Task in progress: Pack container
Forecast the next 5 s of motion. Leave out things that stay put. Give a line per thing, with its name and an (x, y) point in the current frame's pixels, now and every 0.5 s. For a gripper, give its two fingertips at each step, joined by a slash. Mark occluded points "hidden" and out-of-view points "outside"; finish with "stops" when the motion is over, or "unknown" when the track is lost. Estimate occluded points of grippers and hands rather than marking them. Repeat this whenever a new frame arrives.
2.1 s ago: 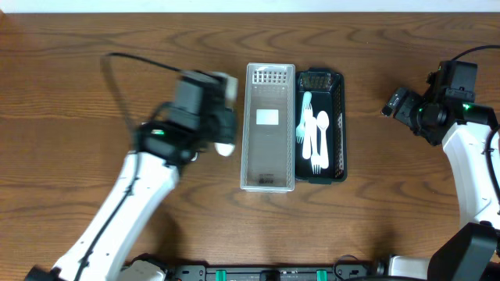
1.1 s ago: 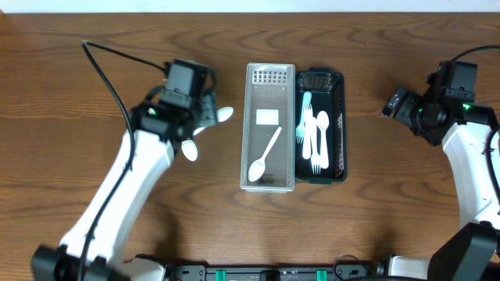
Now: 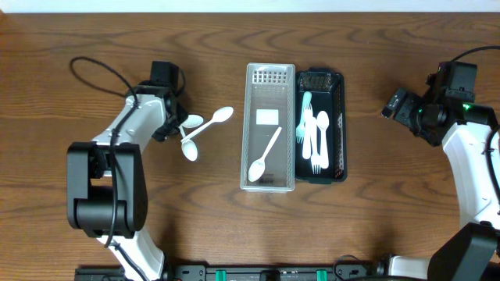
white plastic spoon: (174, 123) (174, 123) (175, 122) (180, 117) (186, 106) (231, 122) (262, 137) (266, 141) (270, 144) stops
white plastic spoon: (209, 124) (209, 124) (209, 124) (211, 126) (214, 131) hidden hidden hidden (215, 133) stops
left gripper: (180, 116)/(169, 133) (173, 118)/(170, 132) (176, 120)/(175, 128) (181, 116)/(179, 121) (188, 106)/(184, 110) (235, 122)/(229, 125) (249, 131)/(241, 136) (224, 124)/(214, 135) (206, 120)/(194, 134) (210, 125)/(205, 137) (214, 127)/(213, 136)

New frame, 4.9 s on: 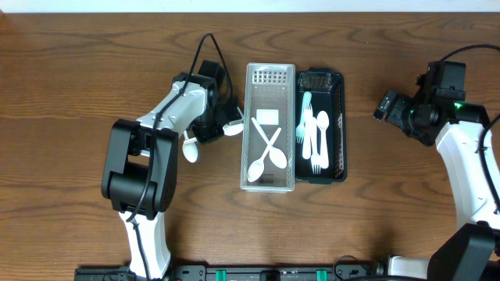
white plastic spoon: (215, 133) hidden hidden hidden (266, 146) stops
white plastic spoon: (186, 137) (186, 140) (187, 142) (187, 142) (187, 142) (187, 142) (187, 142) (188, 145) (200, 145) (257, 133) (274, 148)
left gripper: (214, 129)/(214, 139) (212, 118)/(209, 125) (212, 108)/(207, 116) (215, 100)/(212, 114) (217, 91)/(217, 112) (199, 112)/(182, 122) (192, 128)/(174, 135) (190, 134)/(178, 139) (201, 136)/(195, 138) (261, 130)/(254, 131) (278, 126)/(265, 130)

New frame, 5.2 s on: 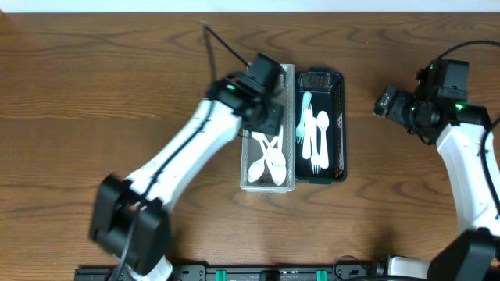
left gripper: (280, 125)/(265, 130) (227, 89)/(225, 120) (210, 92)/(210, 132) (187, 105)/(188, 152) (154, 129)/(161, 176) (141, 144)/(157, 185) (155, 156)/(170, 192) (159, 158)/(173, 193) stops
right gripper: (377, 113)/(389, 88) (393, 122)/(390, 81) (394, 136)/(392, 94) (391, 157)/(387, 117) (385, 177)/(378, 141) (384, 181)/(376, 145) (384, 181)/(376, 145) (384, 181)/(376, 145) (384, 181)/(376, 145) (384, 181)/(377, 146) (372, 174)/(386, 157)

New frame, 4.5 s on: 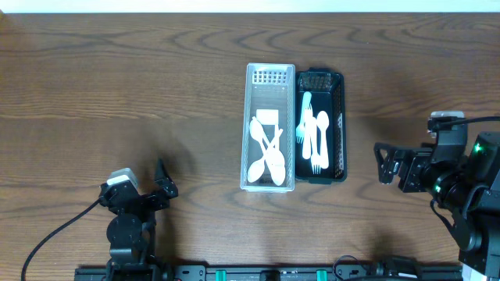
right gripper: (384, 181)/(377, 145) (373, 174)/(385, 156) (362, 168)/(393, 167) (360, 170)/(399, 169) (367, 156)/(415, 151) stops

